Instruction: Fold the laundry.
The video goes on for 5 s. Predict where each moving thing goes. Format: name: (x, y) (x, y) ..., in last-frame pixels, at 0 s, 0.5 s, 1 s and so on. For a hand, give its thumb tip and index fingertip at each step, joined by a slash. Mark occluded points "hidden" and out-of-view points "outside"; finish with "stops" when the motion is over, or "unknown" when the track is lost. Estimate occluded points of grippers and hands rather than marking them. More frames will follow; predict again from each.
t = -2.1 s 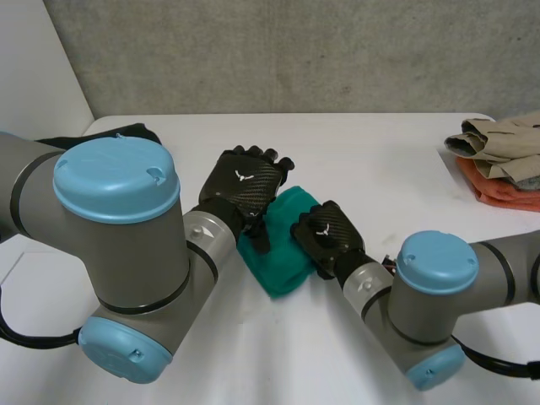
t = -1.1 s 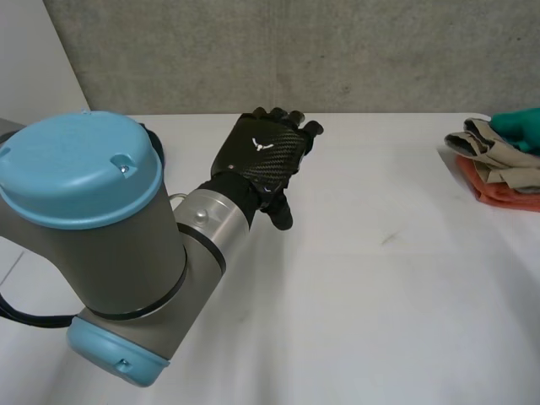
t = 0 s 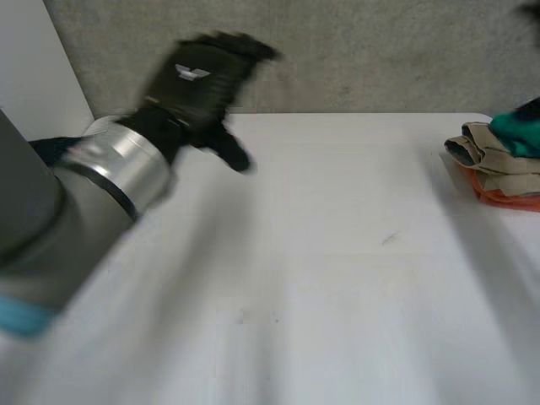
dark navy shorts: (108, 175) (115, 172) (180, 192) (258, 230) (254, 233) (263, 236) (291, 238) (303, 230) (290, 205) (284, 196) (289, 211)
left robot hand: (245, 166)/(276, 55) (111, 165)/(127, 122) (208, 210)/(233, 155) (289, 259)/(328, 185) (219, 247)/(244, 201) (184, 245)/(203, 203) (201, 258)/(225, 184) (197, 243)/(221, 161) (161, 189)/(179, 132) (150, 147)/(162, 96) (178, 124)/(182, 52)
right robot hand: (520, 114)/(519, 10) (418, 271)/(383, 196) (426, 283)/(391, 210) (415, 277)/(386, 210) (371, 267)/(350, 217) (360, 249)/(342, 204) (400, 219)/(376, 162) (414, 192)/(389, 133) (391, 170)/(371, 124) (375, 152)/(361, 106) (372, 142)/(359, 75)

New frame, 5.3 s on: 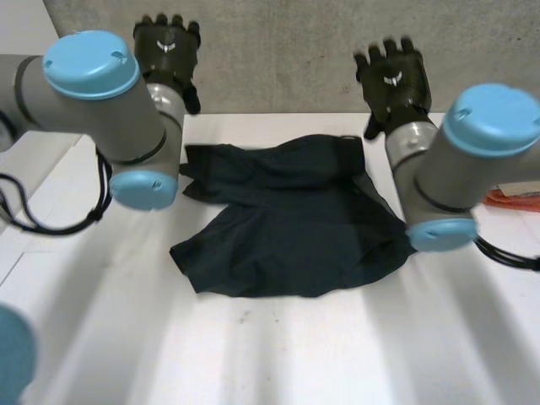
dark navy shorts: (292, 219) (292, 219) (294, 216) (308, 247) (329, 302) (316, 269) (304, 236) (317, 243) (310, 249) (288, 251) (288, 252)
left robot hand: (194, 111)/(195, 25) (226, 269)/(237, 203) (234, 297)/(248, 254) (227, 314)/(242, 280) (221, 381)/(236, 346) (215, 292)/(232, 243) (209, 202)/(229, 141) (205, 229)/(227, 157) (197, 240)/(219, 161) (225, 231)/(247, 146) (271, 238)/(291, 163)
right robot hand: (370, 136)/(359, 57) (393, 221)/(372, 177) (401, 255)/(381, 229) (422, 287)/(402, 262) (460, 342)/(436, 312) (431, 273)/(406, 228) (402, 205)/(376, 143) (418, 211)/(400, 170) (361, 234)/(337, 196) (296, 245)/(264, 184) (345, 228)/(321, 158)

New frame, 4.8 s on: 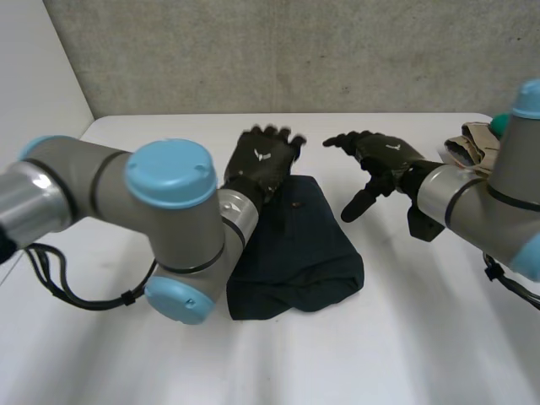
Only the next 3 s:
dark navy shorts: (288, 251) (289, 254) (289, 255) (284, 253) (277, 243) (301, 171) (475, 59)
left robot hand: (278, 226)/(301, 139) (259, 256)/(275, 198) (255, 260)/(278, 199) (268, 243)/(308, 151) (273, 248)/(311, 157) (274, 216)/(319, 111) (295, 208)/(353, 91)
right robot hand: (347, 217)/(326, 143) (342, 245)/(315, 179) (342, 273)/(315, 200) (330, 286)/(307, 211) (303, 265)/(281, 218) (330, 173)/(312, 139) outside

